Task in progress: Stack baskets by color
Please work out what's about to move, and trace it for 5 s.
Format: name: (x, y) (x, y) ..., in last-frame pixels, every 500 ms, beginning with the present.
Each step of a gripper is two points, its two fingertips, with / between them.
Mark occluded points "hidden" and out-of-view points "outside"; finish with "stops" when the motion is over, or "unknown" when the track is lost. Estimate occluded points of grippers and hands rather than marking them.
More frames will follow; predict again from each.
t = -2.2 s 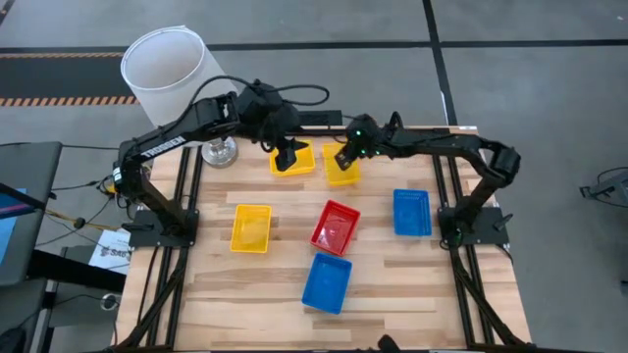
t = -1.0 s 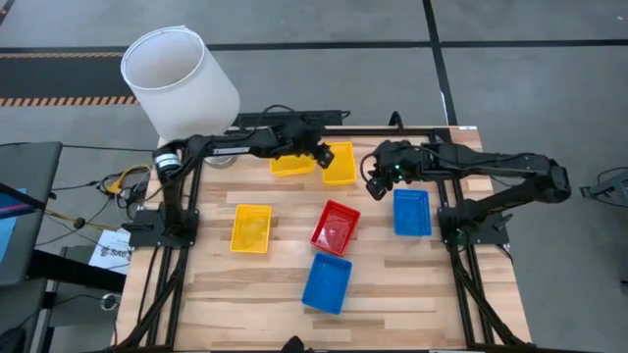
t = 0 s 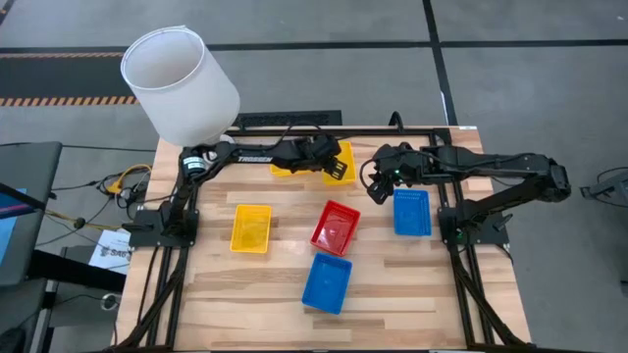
yellow basket: (339, 163) (339, 164) (340, 165) (340, 165) (340, 166) (346, 164) (352, 162) (349, 162) (344, 162) stops
robot's left gripper: (326, 157)/(332, 160) (322, 162)/(328, 165) (324, 163)/(329, 167) (319, 168)/(318, 178) (323, 163)/(319, 177) (325, 168)/(319, 180) (327, 164)/(323, 173) (326, 152)/(324, 163) (317, 154)/(315, 166) (320, 158)/(317, 169) (325, 163)/(321, 172)
robot's right gripper: (368, 177)/(373, 169) (369, 177)/(374, 169) (369, 178)/(375, 170) (372, 179)/(378, 171) (372, 181)/(378, 173) (372, 184)/(377, 176) (372, 185)/(378, 177) (379, 159)/(387, 153) (374, 150)/(382, 146) (358, 160)/(364, 155) (382, 156)/(388, 151)

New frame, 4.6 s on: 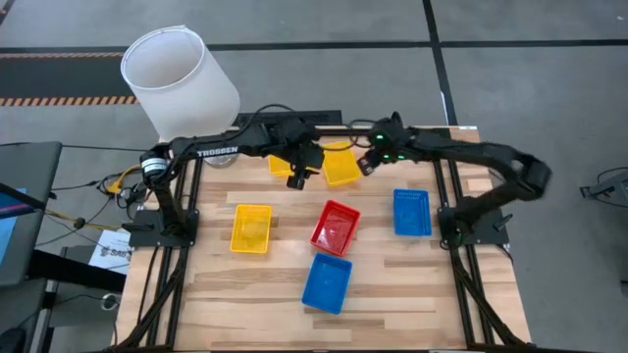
yellow basket: (339, 163) (339, 163) (339, 163) (339, 163) (339, 163) (338, 160) (337, 123) (286, 122) (284, 141) (285, 153) (287, 158)
robot's left gripper: (322, 161)/(318, 172) (325, 163)/(321, 173) (324, 169)/(318, 177) (326, 169)/(320, 177) (327, 171)/(324, 174) (330, 169)/(330, 169) (335, 140)/(335, 140) (289, 136)/(289, 136) (289, 158)/(289, 158) (289, 164)/(289, 164) (292, 167)/(292, 167)
robot's right gripper: (362, 158)/(369, 153) (385, 157)/(391, 151) (385, 166)/(390, 160) (381, 168)/(386, 162) (379, 173)/(385, 167) (377, 179)/(382, 172) (379, 168)/(385, 162) stops

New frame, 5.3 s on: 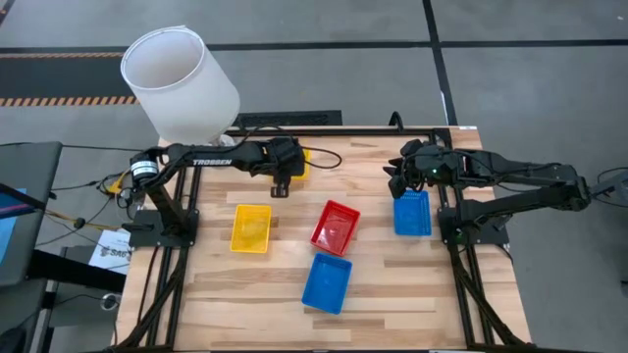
yellow basket: (251, 228) (251, 228) (251, 228) (251, 228) (251, 229) (252, 231) (270, 218) (286, 182) (288, 159) (285, 149) (285, 152)
robot's left gripper: (290, 166)/(289, 173) (262, 165)/(269, 176) (235, 189)/(246, 197) (218, 208)/(232, 214) (229, 222)/(242, 229) (236, 229)/(239, 230) (258, 212)/(258, 212) (280, 166)/(280, 166) (286, 141)/(286, 141) (285, 132)/(285, 132) (285, 139)/(285, 139)

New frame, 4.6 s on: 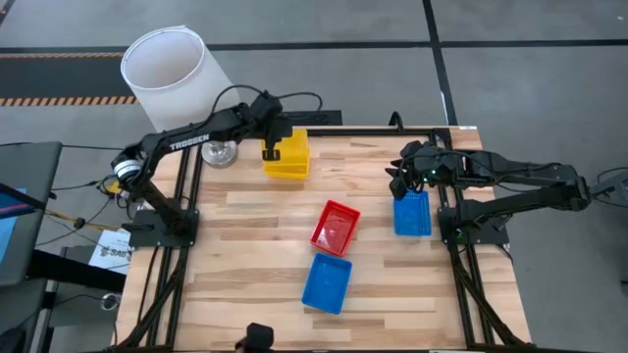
yellow basket: (285, 147) (285, 153) (285, 157) stops
blue basket: (412, 212) (412, 212) (412, 212) (412, 212) (412, 212) (412, 212) (412, 212) (412, 212) (407, 211) (382, 196) (376, 192)
robot's left gripper: (284, 131)/(284, 131) (285, 140)/(285, 140) (286, 142)/(286, 142) (286, 143)/(286, 144) (290, 133)/(289, 141) (289, 139)/(289, 139) (299, 126)/(299, 126) (317, 125)/(318, 130) (326, 140)/(327, 147) (322, 142)/(324, 148) (344, 153)/(346, 162)
robot's right gripper: (384, 170)/(390, 163) (384, 170)/(390, 164) (384, 171)/(390, 164) (384, 171)/(390, 164) (384, 171)/(390, 164) (384, 171)/(390, 164) (388, 172)/(394, 166) (401, 213)/(409, 209) (405, 226)/(413, 221) (357, 186)/(364, 180) (373, 186)/(380, 181)

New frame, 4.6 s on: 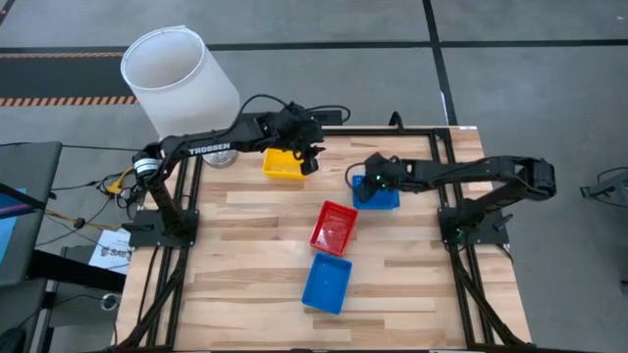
blue basket: (376, 192) (376, 192) (376, 192) (376, 192) (371, 185) (350, 168) (329, 191) (336, 245) (336, 274) (331, 279) (329, 281)
robot's left gripper: (322, 141)/(324, 148) (349, 154)/(351, 165) (356, 162)/(360, 174) (356, 170)/(358, 179) (359, 174)/(359, 174) (329, 151)/(329, 151) (298, 185)/(298, 185) (312, 254)/(312, 254) (316, 277)/(316, 277) (311, 286)/(311, 286) (308, 290)/(310, 290)
robot's right gripper: (358, 182)/(365, 176) (376, 187)/(382, 181) (378, 189)/(384, 183) (382, 191)/(388, 185) (382, 191)/(388, 185) (394, 184)/(401, 179) (400, 181)/(407, 176) (403, 186)/(411, 180) (405, 191)/(413, 186) stops

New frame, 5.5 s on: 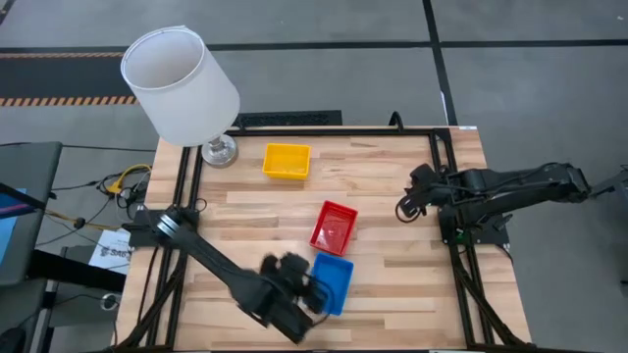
robot's left gripper: (305, 267)/(317, 275) (253, 171)/(264, 185) (193, 139)/(201, 150) (212, 177)/(214, 186) (231, 221)/(228, 232) (204, 282)/(191, 290) (212, 277)/(200, 287) (217, 271)/(206, 282) stops
robot's right gripper: (403, 191)/(410, 185) (407, 169)/(412, 161) (411, 170)/(415, 163) (401, 182)/(403, 176) stops

